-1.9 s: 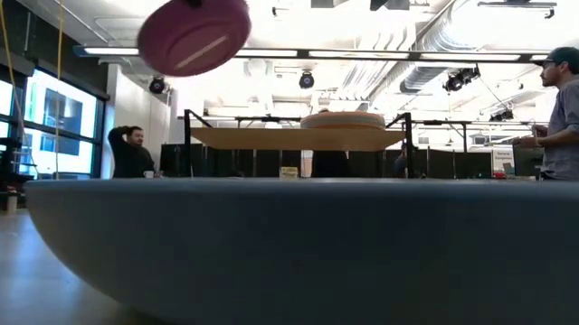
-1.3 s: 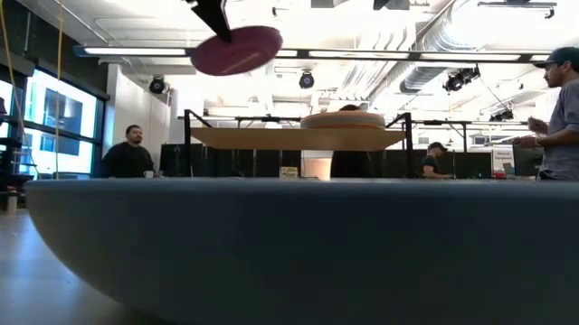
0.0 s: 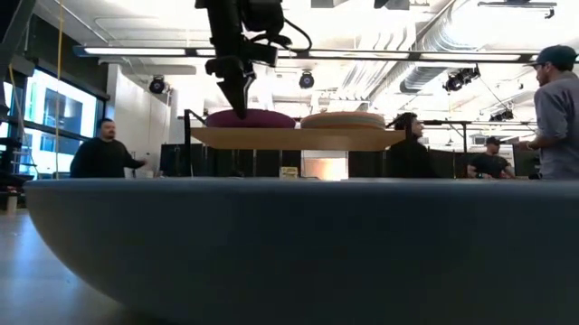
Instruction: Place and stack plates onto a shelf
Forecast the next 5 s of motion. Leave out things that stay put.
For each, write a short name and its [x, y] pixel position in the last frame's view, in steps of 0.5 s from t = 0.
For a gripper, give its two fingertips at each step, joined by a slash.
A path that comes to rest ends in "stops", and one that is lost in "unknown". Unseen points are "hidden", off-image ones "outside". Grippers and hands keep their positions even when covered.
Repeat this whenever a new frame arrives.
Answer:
robot's left gripper: [242, 118]/[242, 118] [245, 116]/[243, 116] [242, 80]/[241, 79] [213, 27]/[213, 23] [183, 12]/[183, 6] [181, 6]/outside stops
robot's right gripper: outside/[377, 6] outside/[377, 6] outside/[376, 8] outside [446, 41]/[451, 50] [481, 103]/[492, 110] [501, 155]/[514, 161] [510, 188]/[522, 192] [519, 220]/[532, 220] [527, 221]/[528, 221] [512, 129]/[512, 129]

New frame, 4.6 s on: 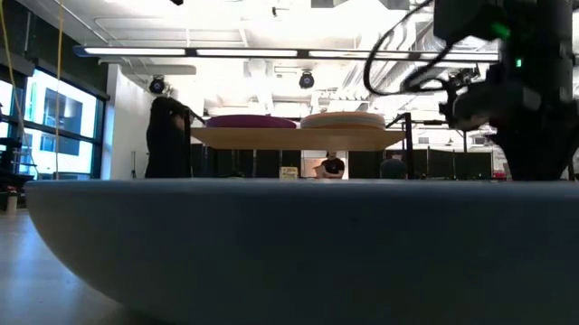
pink plate: hidden [536, 125] [482, 61] [407, 47] [330, 42] [281, 54] [265, 85] [253, 108] [252, 110] [252, 115] [250, 120]
robot's left gripper: [181, 6]/outside [181, 6]/outside [180, 6]/outside [168, 19]/[169, 15] [171, 29]/[173, 28] [164, 40]/[167, 39] [165, 42]/[170, 42] stops
robot's right gripper: [531, 211]/[532, 211] [504, 101]/[504, 101] [463, 14]/[463, 14] [372, 5]/[372, 5] [318, 13]/[318, 13] [276, 41]/[276, 41] [271, 91]/[271, 91] [274, 109]/[274, 109] [276, 110]/[276, 110] [277, 111]/[274, 109] [278, 108]/[276, 105]

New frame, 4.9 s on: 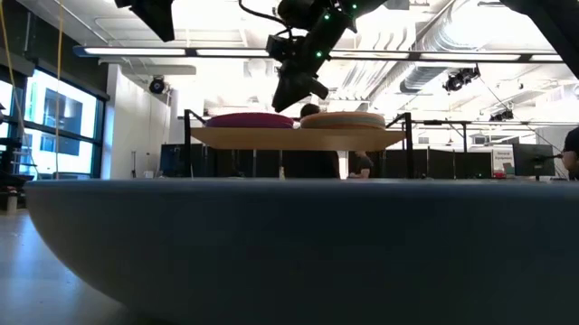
robot's left gripper: [167, 42]/[171, 41] [154, 40]/[157, 38] [128, 31]/[127, 26] [50, 61]/[44, 54] [0, 79]/outside outside outside outside outside outside outside
robot's right gripper: [276, 110]/[274, 106] [285, 70]/[284, 68] [302, 14]/[304, 15] [314, 3]/[315, 6] [329, 9]/[329, 12] [334, 11]/[334, 14] [334, 11]/[334, 14] [334, 9]/[334, 13] [334, 6]/[334, 10] [334, 6]/[334, 10] [340, 8]/[339, 12]

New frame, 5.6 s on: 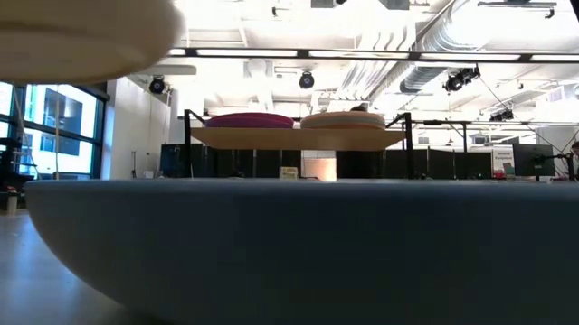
beige plate: [68, 29] [148, 40] [228, 51] [262, 83] [254, 93] [251, 103] [252, 113] [255, 111] [255, 109] [258, 110] [261, 112]
robot's left gripper: [20, 77]/[20, 77] [163, 49]/[163, 49] [205, 57]/[205, 57] [226, 88]/[226, 88] [214, 101]/[214, 101] [213, 112]/[213, 112] [214, 114]/[216, 113] [214, 103]/[218, 101] [213, 104]/[217, 102] [215, 110]/[220, 108] [211, 118]/[216, 116]
robot's right gripper: outside/[341, 3] outside outside outside outside outside outside outside stops

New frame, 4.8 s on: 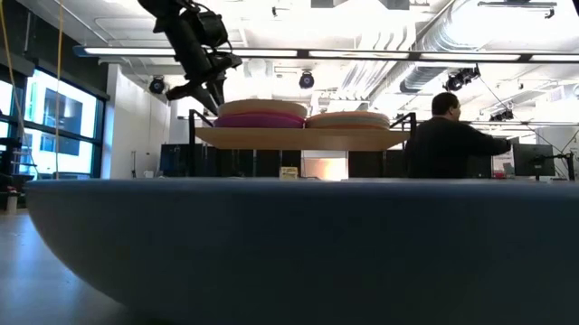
blue plate: [330, 251] [330, 251] [330, 251] [330, 251] [330, 251] [330, 251] [328, 251] [320, 249] [311, 248] [270, 234] [255, 123]
robot's left gripper: [218, 115]/[223, 112] [211, 113]/[216, 111] [192, 78]/[196, 75] [150, 48]/[154, 44] [117, 19]/[119, 14] outside outside outside outside outside outside
robot's right gripper: outside outside outside/[336, 2] [327, 9]/[325, 20] [322, 62]/[318, 71] [292, 128]/[289, 134] [290, 176]/[287, 178] [282, 208]/[280, 207] [294, 216]/[294, 216] [299, 183]/[299, 183] [283, 90]/[283, 90]

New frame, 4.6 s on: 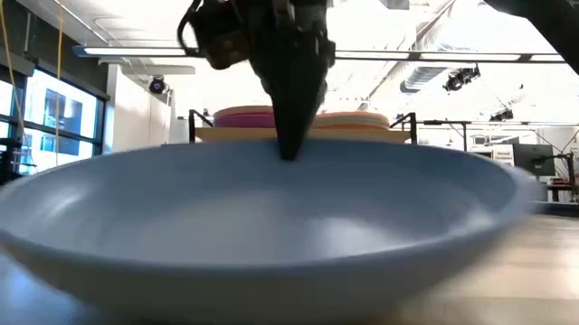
blue plate: [261, 230] [253, 97] [259, 85] [266, 73] [264, 81] [261, 93] [257, 99] [258, 100] [258, 109] stops
robot's left gripper: outside outside outside [147, 20]/[152, 18] [153, 23]/[157, 21] [153, 23]/[157, 22] [157, 29]/[162, 28] [157, 29]/[162, 28] [157, 29]/[162, 27] [149, 29]/[153, 29] [127, 58]/[130, 54]
robot's right gripper: [293, 161]/[293, 161] [285, 82]/[285, 82] [298, 66]/[298, 66] [298, 68]/[298, 68] [297, 93]/[297, 93] [297, 97]/[297, 97] [292, 100]/[292, 100] [291, 99]/[292, 99] [288, 97]/[294, 101] [288, 66]/[292, 72] [301, 32]/[304, 38]

